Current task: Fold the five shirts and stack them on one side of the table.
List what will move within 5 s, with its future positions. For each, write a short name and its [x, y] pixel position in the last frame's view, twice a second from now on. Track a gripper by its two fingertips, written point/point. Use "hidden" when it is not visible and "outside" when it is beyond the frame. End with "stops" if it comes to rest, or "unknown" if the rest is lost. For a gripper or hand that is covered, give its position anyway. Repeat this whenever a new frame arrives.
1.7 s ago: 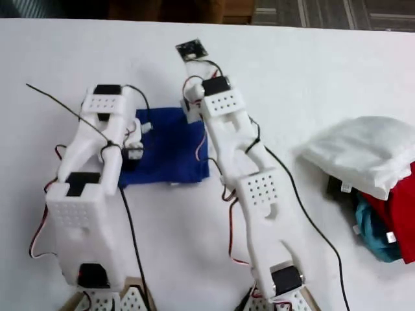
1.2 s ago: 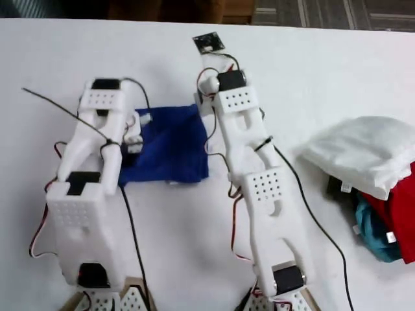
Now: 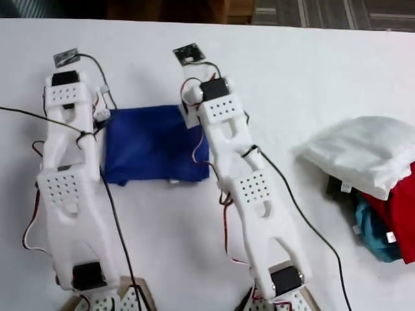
left gripper: [93, 131]/[99, 130] [96, 146]/[103, 145] [100, 161]/[106, 161] [106, 171]/[113, 171] [106, 171]/[112, 171] [104, 162]/[111, 162] [104, 145]/[110, 145] [103, 129]/[110, 128] [87, 124]/[94, 123] [60, 128]/[67, 126] [41, 144]/[49, 142]
right gripper: [204, 130]/[197, 132] [204, 141]/[198, 143] [205, 152]/[199, 155] [208, 161]/[202, 164] [218, 163]/[211, 165] [224, 156]/[217, 158] [217, 138]/[210, 140] [210, 120]/[203, 122] [222, 105]/[215, 106] [247, 91]/[240, 92] [267, 80]/[260, 80]

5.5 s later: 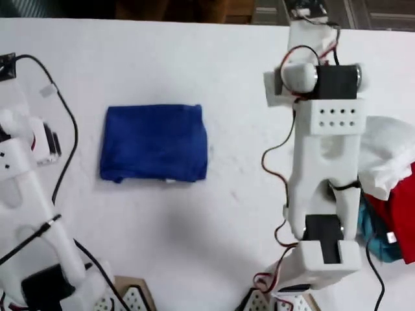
folded blue shirt: [154, 143] [154, 143] [154, 143] [154, 143] [156, 142] [190, 128] [276, 114] [354, 129] [378, 142] stops
left gripper: [43, 159]/[51, 157] [45, 161]/[53, 159] [49, 165]/[56, 163] [53, 169]/[60, 167] [55, 171]/[63, 169] [54, 168]/[62, 167] [54, 168]/[62, 167] [54, 168]/[62, 167] [54, 168]/[62, 167] [54, 168]/[62, 167] [69, 172]/[77, 171]
right gripper: [288, 104]/[280, 104] [252, 126]/[244, 128] [231, 130]/[221, 131] [210, 134]/[198, 135] [194, 136]/[183, 137] [226, 119]/[221, 119] [314, 102]/[309, 100] [377, 108]/[373, 104] outside outside outside

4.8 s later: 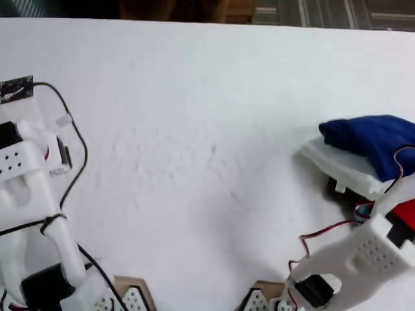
left gripper: [54, 168]/[62, 167] [92, 177]/[100, 177] [131, 185]/[138, 187] [148, 200]/[155, 203] [152, 219]/[158, 223] [154, 221]/[161, 224] [150, 219]/[156, 222] [141, 216]/[148, 217] stops
right gripper: outside outside [210, 165]/[203, 168] [213, 179]/[206, 183] [218, 203]/[212, 208] [221, 213]/[215, 217] [224, 218]/[219, 222] stops

